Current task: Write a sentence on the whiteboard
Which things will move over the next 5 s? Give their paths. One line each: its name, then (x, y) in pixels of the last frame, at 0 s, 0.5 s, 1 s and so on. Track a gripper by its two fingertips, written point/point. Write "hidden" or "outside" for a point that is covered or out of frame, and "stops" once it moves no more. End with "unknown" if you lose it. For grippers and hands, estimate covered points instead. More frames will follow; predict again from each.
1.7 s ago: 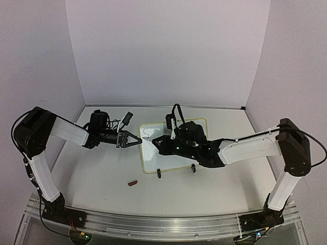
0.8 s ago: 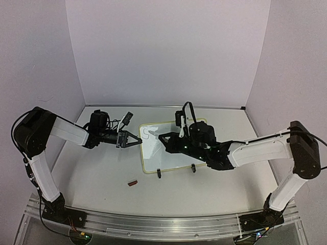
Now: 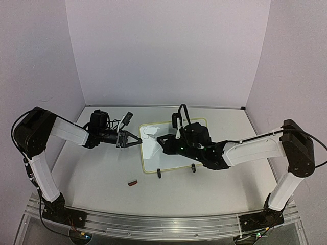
white marker pen: (156, 138) (159, 136) (161, 133) (161, 132) (160, 131) (159, 132) (159, 137) (160, 144) (163, 137) stops
right gripper: (157, 140)/(157, 137) (159, 138)/(160, 136) (161, 134)/(162, 132) (161, 134)/(162, 131) (160, 132)/(161, 130) (159, 134)/(159, 131) (159, 139)/(160, 136) (160, 145)/(161, 142) (163, 138)/(164, 136) stops

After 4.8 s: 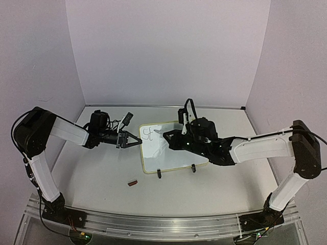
white marker pen: (162, 134) (163, 137) (163, 139) (163, 140) (164, 138) (169, 135) (169, 136) (168, 135) (167, 138) (169, 140) (169, 137)
right gripper: (163, 135)/(163, 133) (163, 138)/(164, 135) (163, 140)/(164, 138) (163, 141)/(164, 138) (164, 139)/(165, 137) (170, 137)/(170, 134) (169, 138)/(170, 135) (168, 137)/(169, 134) (167, 139)/(168, 137) (169, 141)/(170, 139) (169, 138)/(170, 136)

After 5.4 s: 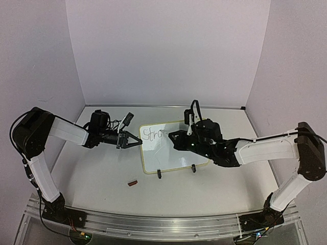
white marker pen: (168, 134) (169, 136) (169, 138) (171, 137) (173, 135) (173, 135) (173, 137) (174, 139) (174, 136) (175, 134) (177, 136)
right gripper: (168, 136)/(169, 133) (169, 137)/(170, 135) (169, 139)/(170, 136) (171, 139)/(171, 136) (173, 136)/(174, 134) (173, 137)/(174, 134) (173, 138)/(174, 136) (174, 141)/(175, 138) (174, 138)/(175, 135) (175, 135)/(176, 133) (177, 137)/(178, 135)

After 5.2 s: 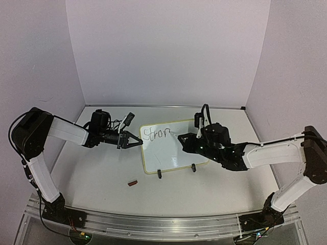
white marker pen: (177, 137) (181, 135) (183, 135) (183, 136) (181, 136) (181, 136) (182, 135) (182, 134) (183, 138) (181, 143) (177, 141)
right gripper: (178, 138)/(178, 136) (181, 136)/(182, 134) (183, 136)/(184, 133) (183, 137)/(184, 134) (181, 138)/(182, 135) (181, 137)/(182, 135) (182, 136)/(183, 133) (182, 135)/(183, 133) (183, 139)/(184, 137) (181, 144)/(182, 142) (177, 142)/(178, 140)

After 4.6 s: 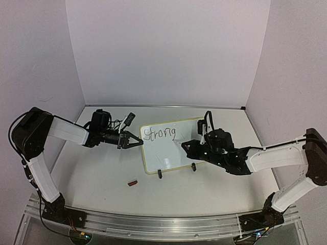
white marker pen: (181, 144) (178, 139) (188, 129) (193, 132) (195, 133) (193, 135) (192, 133) (192, 136) (193, 136) (193, 133) (194, 131)
right gripper: (181, 145)/(182, 143) (178, 140)/(179, 138) (188, 130)/(189, 128) (194, 133)/(195, 130) (196, 135)/(197, 132) (193, 136)/(194, 134) (192, 134)/(193, 132) (192, 137)/(193, 134) (193, 138)/(194, 135) (193, 135)/(194, 132) (194, 132)/(195, 130)

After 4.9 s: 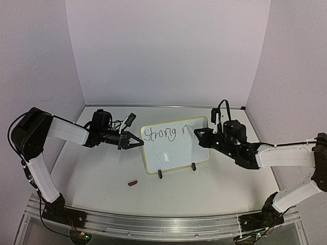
white marker pen: (194, 131) (195, 131) (196, 131) (197, 132) (200, 134) (201, 134) (201, 132) (200, 132) (202, 137) (201, 133) (200, 129)
right gripper: (194, 132)/(195, 130) (195, 132)/(196, 130) (196, 132)/(197, 130) (197, 133)/(198, 130) (199, 136)/(200, 133) (201, 136)/(202, 133) (201, 133)/(202, 130) (200, 133)/(201, 131) (202, 138)/(203, 136) (200, 134)/(201, 131) (199, 130)/(200, 128)

